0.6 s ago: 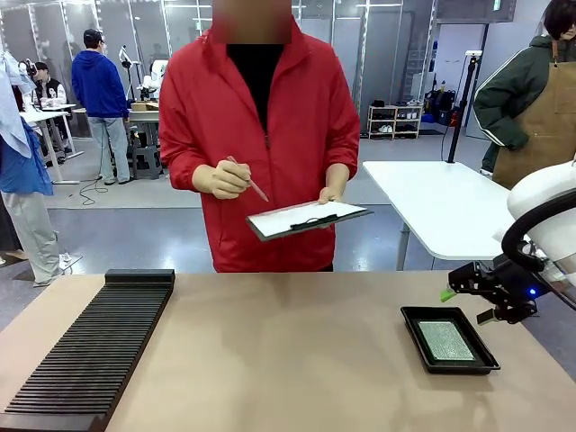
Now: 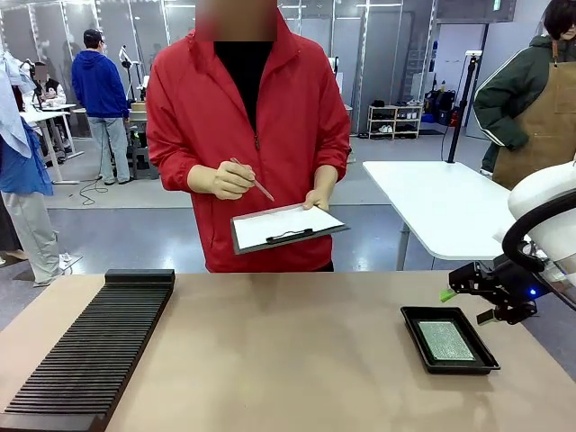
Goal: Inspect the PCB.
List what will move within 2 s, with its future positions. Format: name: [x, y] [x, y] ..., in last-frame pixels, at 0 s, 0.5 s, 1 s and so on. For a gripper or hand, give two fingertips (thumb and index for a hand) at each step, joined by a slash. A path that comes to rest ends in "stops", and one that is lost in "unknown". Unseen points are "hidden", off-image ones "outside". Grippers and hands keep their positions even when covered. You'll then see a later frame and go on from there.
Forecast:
clipboard with white paper: [287, 227] [273, 222] [279, 211] [273, 209] [265, 210]
slim translucent pen: [253, 179] [272, 170] [269, 183] [246, 189] [217, 194]
hand on the left: [251, 169]/[255, 179] [272, 165]/[275, 172] [272, 177]/[277, 189] [251, 188]/[250, 198] [225, 197]/[215, 204]
hand on the right: [305, 207]/[311, 221] [302, 207]/[305, 224] [313, 201]/[308, 215] [309, 201]/[303, 215] [302, 201]/[297, 218]
robot's right gripper: [477, 322]/[444, 298] [477, 321]/[444, 297] [523, 305]/[508, 262] outside outside

